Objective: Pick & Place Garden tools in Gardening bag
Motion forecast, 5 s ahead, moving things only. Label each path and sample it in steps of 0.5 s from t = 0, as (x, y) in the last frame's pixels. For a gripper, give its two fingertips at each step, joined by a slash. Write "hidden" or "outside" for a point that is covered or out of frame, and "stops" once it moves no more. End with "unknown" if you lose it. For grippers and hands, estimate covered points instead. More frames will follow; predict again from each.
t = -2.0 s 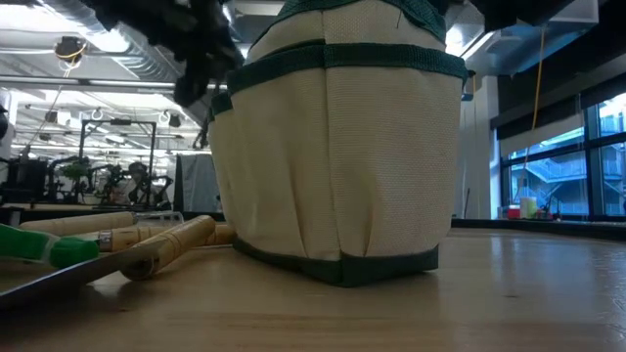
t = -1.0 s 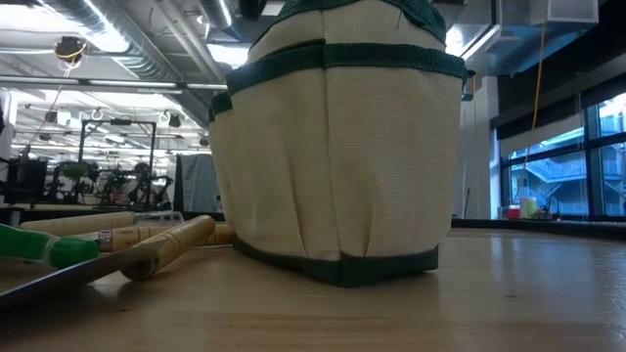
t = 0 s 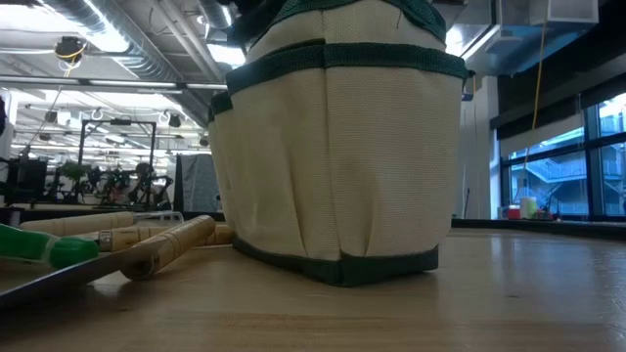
beige and green canvas gardening bag: (338, 137) (338, 137) (338, 137) (338, 137) (327, 137) (308, 137) (276, 138) (273, 139) (271, 140) (278, 140) (277, 140)
metal trowel with wooden handle: (96, 266) (96, 266) (96, 266) (96, 266) (95, 266) (91, 269) (101, 281) (115, 280) stops
garden tool with tan wooden handle: (132, 239) (132, 239) (132, 239) (131, 239) (120, 239) (108, 238) (88, 237) stops
robot's left gripper: (295, 10)/(290, 4) (304, 47)/(297, 44) (325, 78)/(318, 78) (305, 107)/(296, 107) (300, 123)/(289, 123) (283, 134)/(272, 132) (266, 174)/(255, 173) (268, 181)/(255, 181) (278, 179)/(248, 177) (304, 150)/(262, 139) (288, 152)/(242, 142)

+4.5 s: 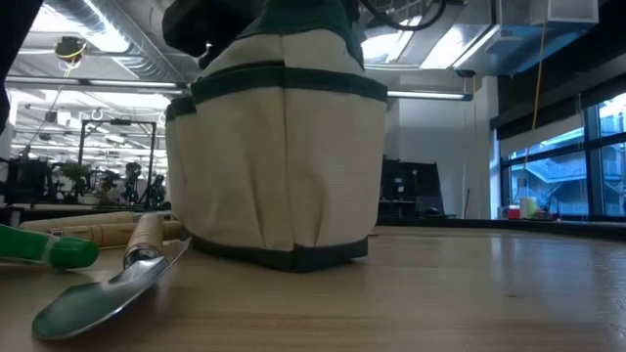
beige and green canvas gardening bag: (278, 140) (277, 140) (277, 141) (274, 141) (265, 142) stops
robot's left gripper: (304, 150)/(262, 139) (288, 152)/(242, 142) (282, 150)/(233, 136) (285, 152)/(224, 135) (261, 152)/(185, 128) (277, 126)/(210, 91) (321, 45)/outside outside outside (375, 26)/outside outside

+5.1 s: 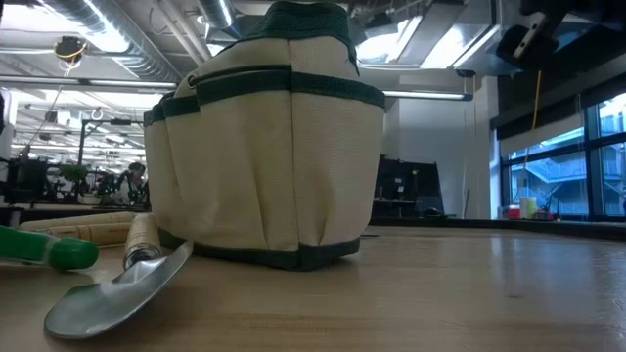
robot's left gripper: outside outside (26, 27)/outside outside/(14, 17) outside outside outside outside outside outside outside

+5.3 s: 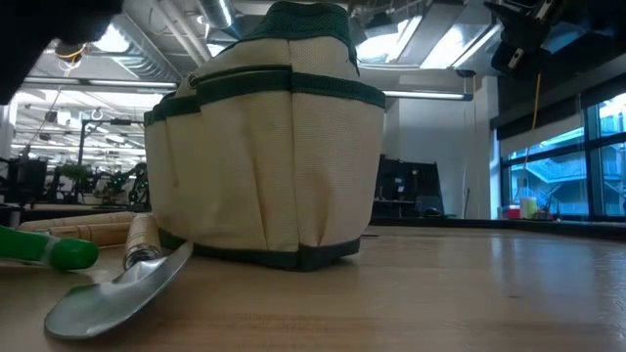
robot's left gripper: outside outside (50, 153)/(80, 132) (80, 139)/(103, 96) (32, 176)/(55, 146) (65, 192)/(90, 169) (119, 193)/(136, 180) (108, 214)/(122, 212) (109, 221)/(121, 221) (119, 219)/(120, 219) (120, 216)/(120, 216)
robot's right gripper: outside outside/(483, 4) outside/(463, 26) outside/(459, 32) stops

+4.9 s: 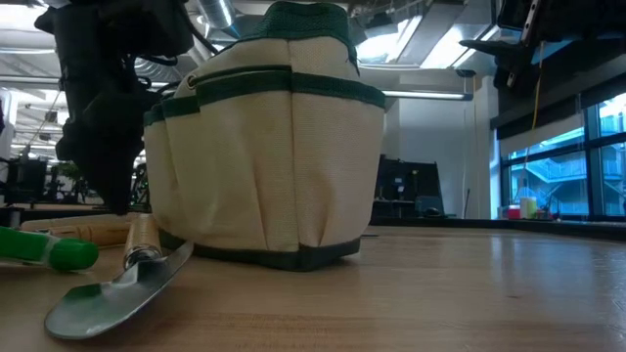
hand rake with pale wooden handle: (104, 225) (104, 225) (108, 225) (108, 225) (129, 183) (150, 140) (201, 49) (207, 2) (222, 5) (206, 25) (201, 27)
robot's left gripper: (121, 216)/(121, 216) (120, 216)/(121, 216) (123, 218)/(128, 217) (120, 226)/(126, 226) (115, 233)/(118, 232) (150, 159)/(155, 156) (211, 52)/(215, 43) (213, 9)/outside (229, 19)/(234, 7) (213, 41)/(219, 29) (209, 44)/(215, 32)
robot's right gripper: outside/(459, 35) outside/(459, 35) outside/(459, 35) outside/(459, 35) outside/(459, 37) outside/(461, 40) outside/(466, 26) outside outside outside/(425, 28) (346, 19)/(356, 70)

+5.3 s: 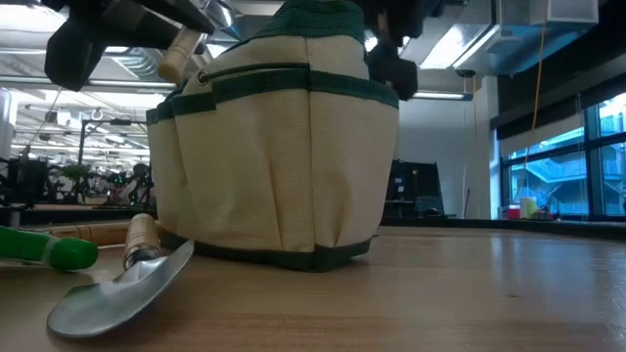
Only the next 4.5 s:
beige and green canvas gardening bag: (274, 142) (274, 142) (274, 142) (274, 142) (277, 146) (290, 158) (310, 163) stops
hand rake with pale wooden handle: (198, 28) (199, 34) (204, 39) (203, 42) (208, 48) (224, 54) (225, 55) (224, 50) (224, 41) (251, 16)
robot's left gripper: (205, 46)/(210, 35) (202, 52)/(208, 41) (215, 64)/(221, 55) (211, 62)/(216, 52) (208, 68)/(214, 60) (231, 69)/(238, 60) (232, 68)/(239, 60) (232, 62)/(238, 54) (232, 52)/(238, 42) (276, 15)/(282, 3)
robot's right gripper: (322, 34)/(335, 81) (307, 69)/(324, 107) (311, 83)/(325, 111) (314, 93)/(322, 111) (331, 117)/(331, 117) (324, 98)/(324, 98) (335, 108)/(335, 108) (324, 90)/(338, 109) (329, 19)/(340, 49) (364, 21)/(370, 49)

